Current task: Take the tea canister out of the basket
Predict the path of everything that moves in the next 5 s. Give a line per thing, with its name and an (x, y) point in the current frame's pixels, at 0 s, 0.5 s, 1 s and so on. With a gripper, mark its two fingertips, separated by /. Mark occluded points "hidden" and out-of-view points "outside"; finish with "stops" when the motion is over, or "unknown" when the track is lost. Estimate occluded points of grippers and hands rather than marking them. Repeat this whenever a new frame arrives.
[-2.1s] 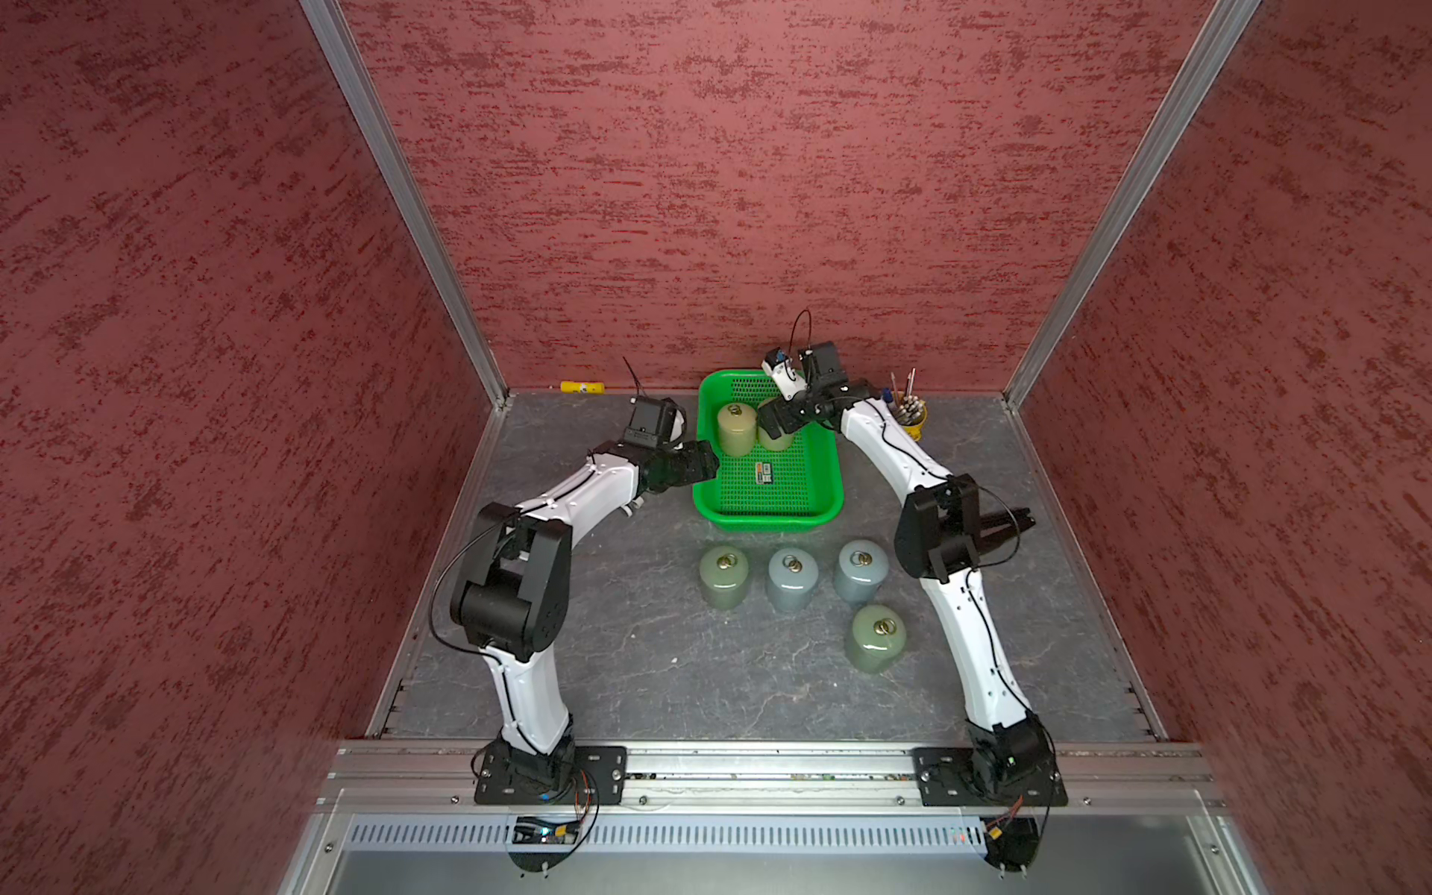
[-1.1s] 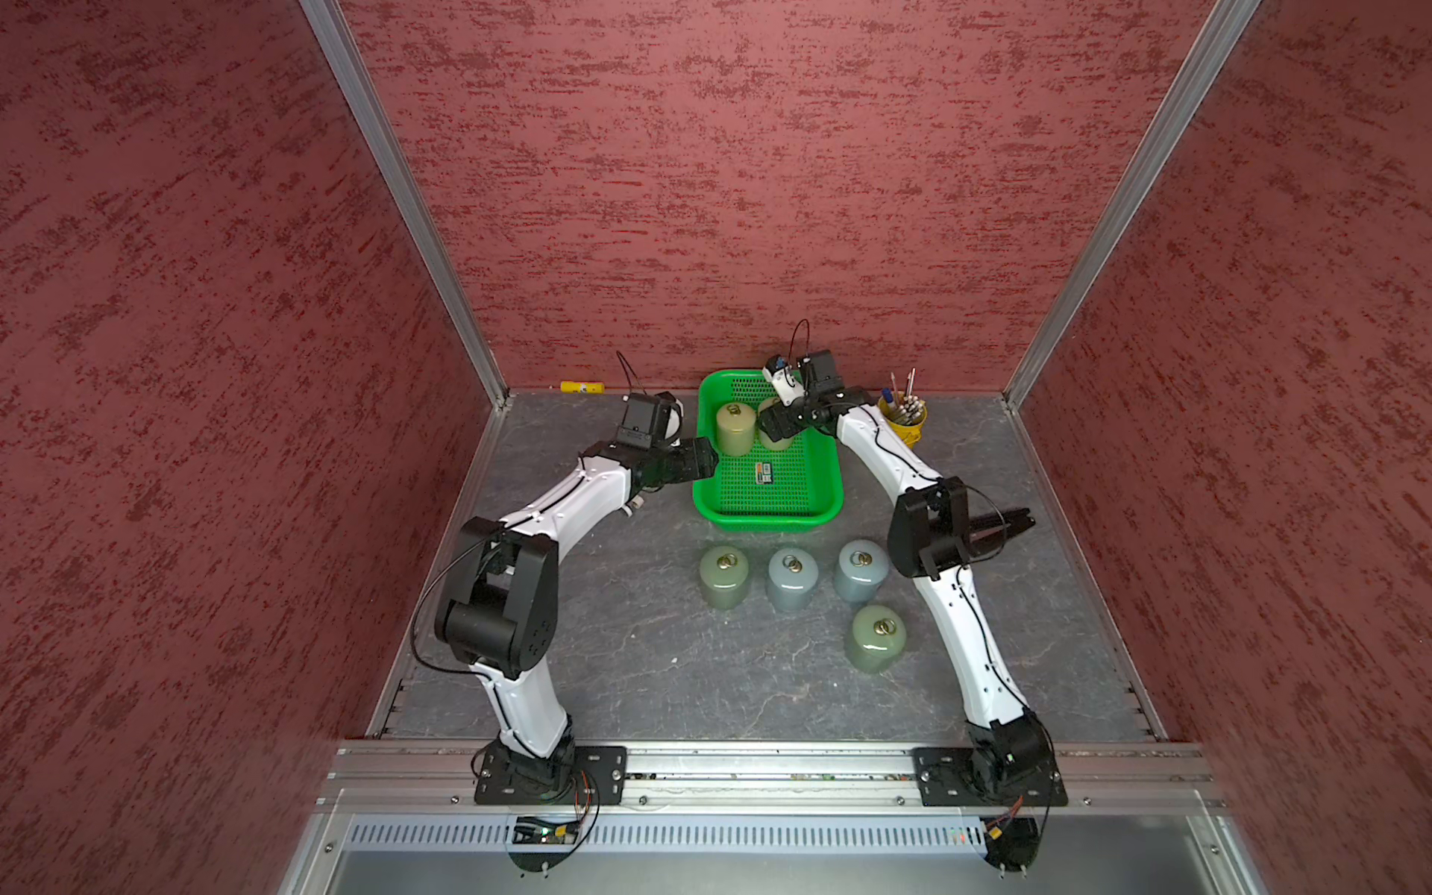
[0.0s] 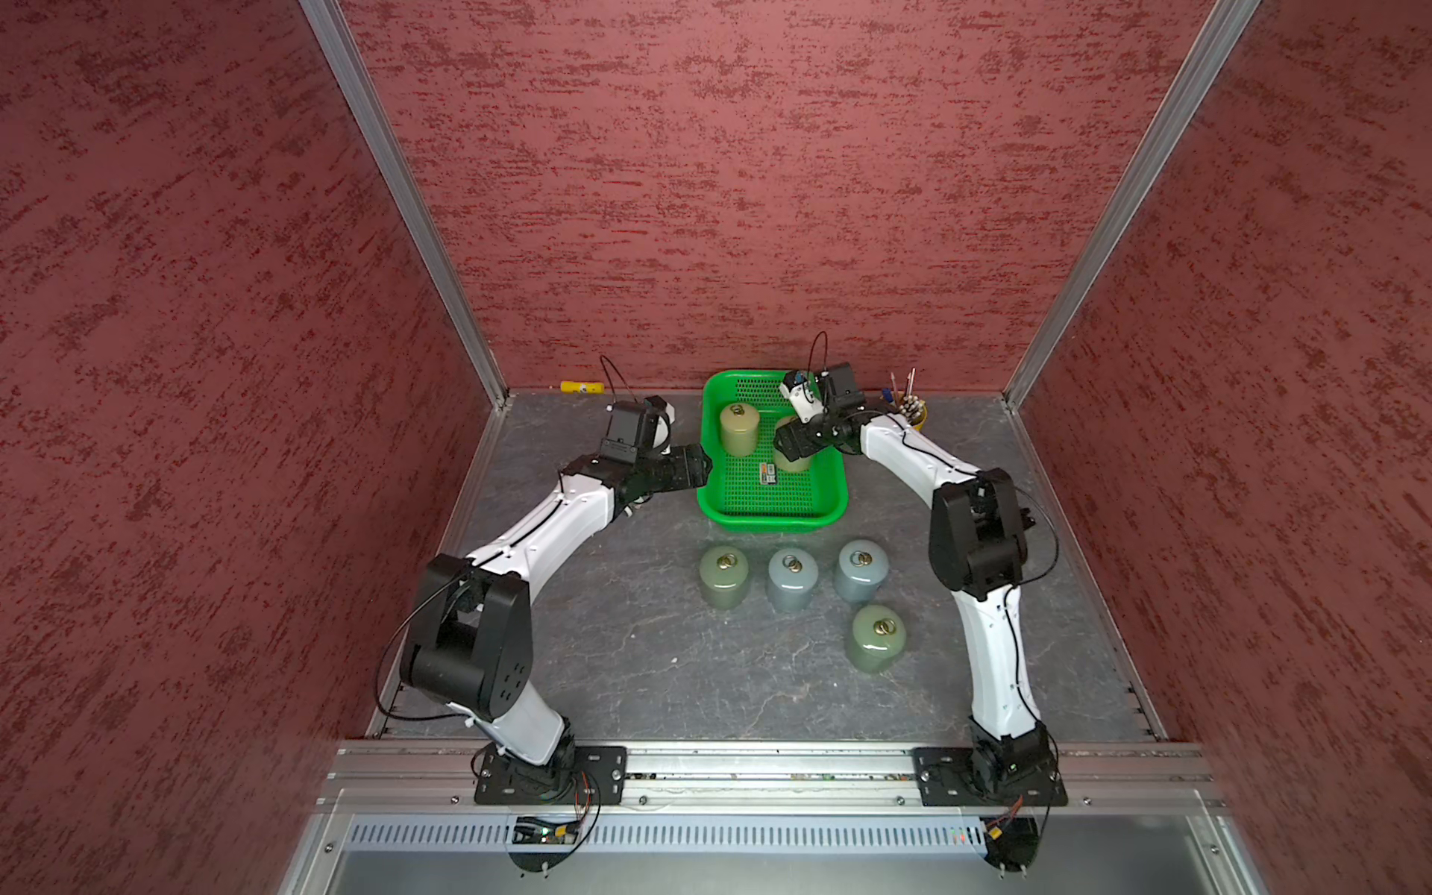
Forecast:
beige tea canister: (792, 447) (797, 421) (783, 511) (793, 609) (803, 626) (803, 632) stops
robot's right gripper: (777, 442)/(809, 425) (778, 425)/(815, 404) (768, 538)/(802, 500) (780, 641)/(811, 599) (781, 638)/(817, 603) (780, 653)/(815, 617) (778, 655)/(813, 619) (771, 653)/(812, 612) (767, 637)/(810, 594) (755, 494)/(806, 461) (736, 441)/(778, 419)

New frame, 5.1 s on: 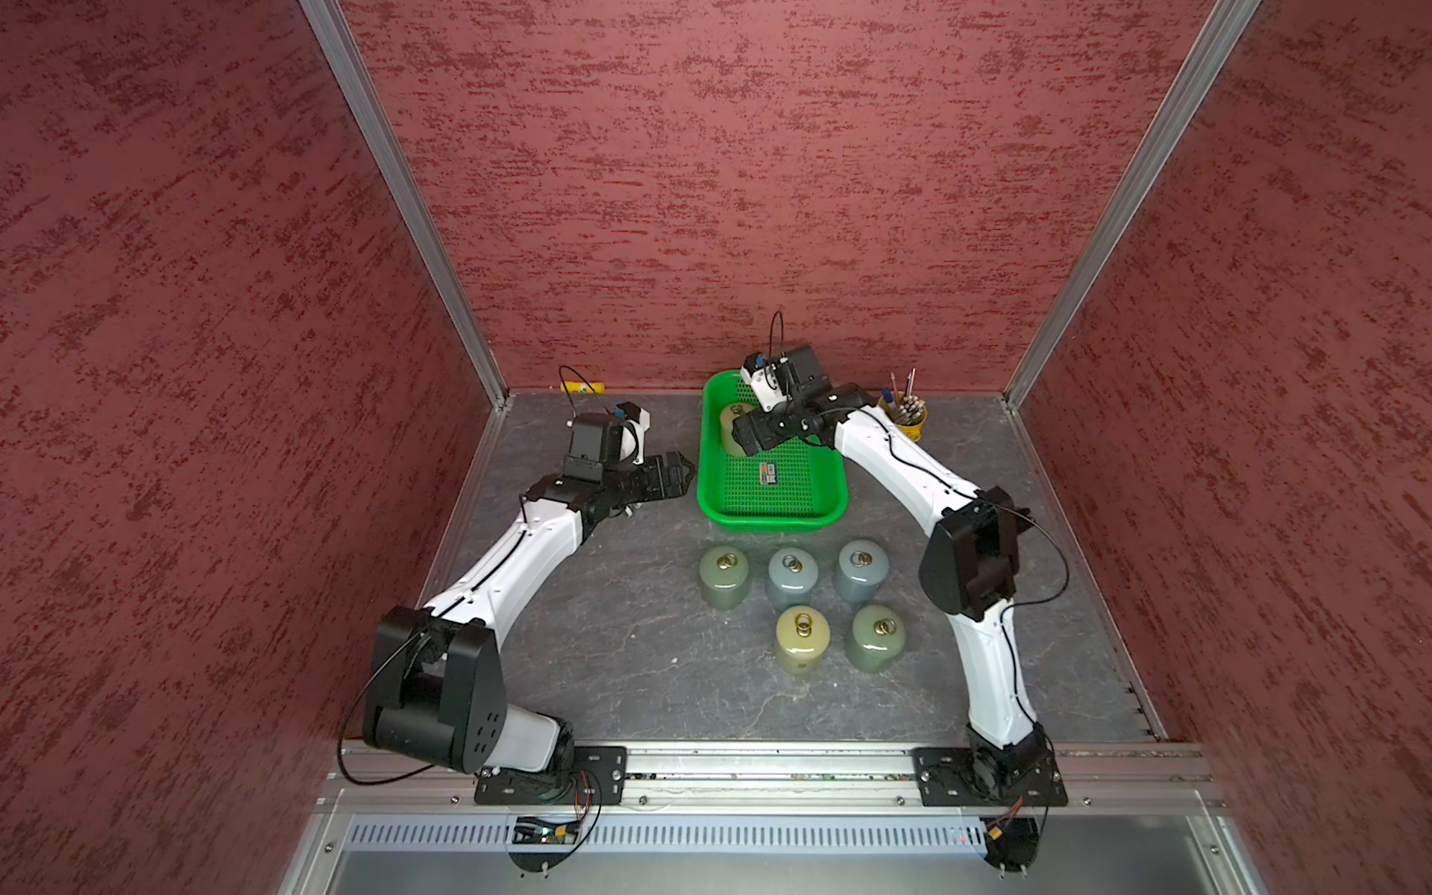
beige tea canister: (738, 430) (738, 430) (738, 430) (739, 429) (740, 428) (742, 431) (752, 447) (754, 459) (745, 534) (736, 609) (725, 633)
robot's right gripper: (734, 436)/(775, 415) (722, 430)/(760, 411) (725, 421)/(764, 404) (725, 419)/(761, 404) (725, 421)/(760, 407) (726, 422)/(759, 408) (732, 440)/(764, 425) (735, 459)/(769, 436) (733, 523)/(765, 483) (728, 634)/(754, 589) (707, 655)/(735, 612)

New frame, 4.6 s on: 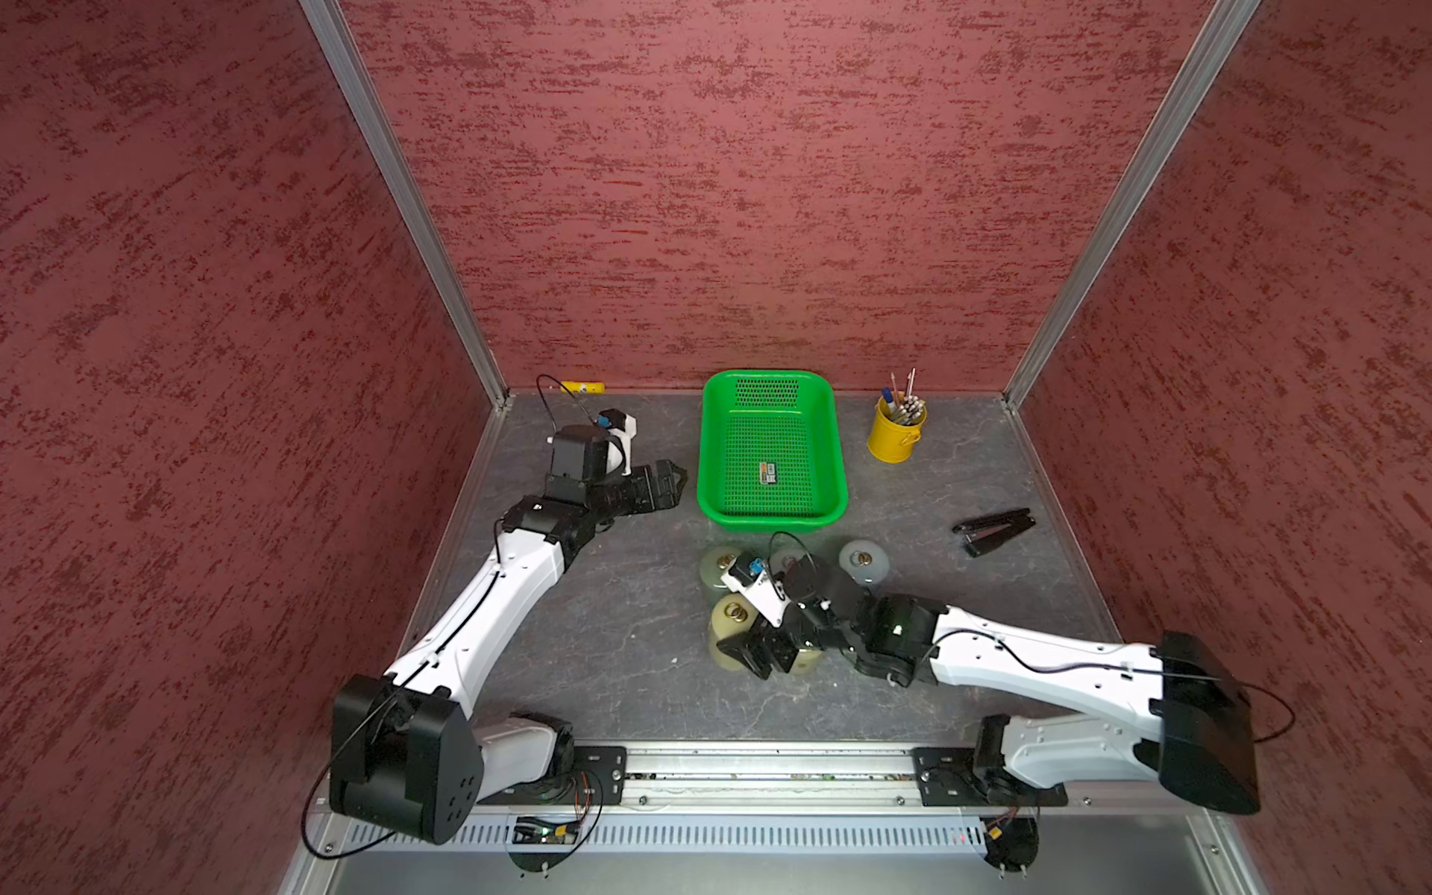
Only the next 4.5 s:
robot's left gripper: (638, 482)/(686, 476) (635, 483)/(684, 477) (635, 485)/(684, 479) (635, 485)/(684, 479) (622, 469)/(670, 463) (548, 489)/(599, 476) (546, 502)/(597, 493) stops
robot's right gripper: (720, 647)/(746, 602) (705, 657)/(734, 614) (704, 653)/(734, 611) (697, 650)/(733, 602) (710, 595)/(754, 545) (846, 457)/(906, 450) (901, 482)/(957, 485) (915, 492)/(970, 497) stops

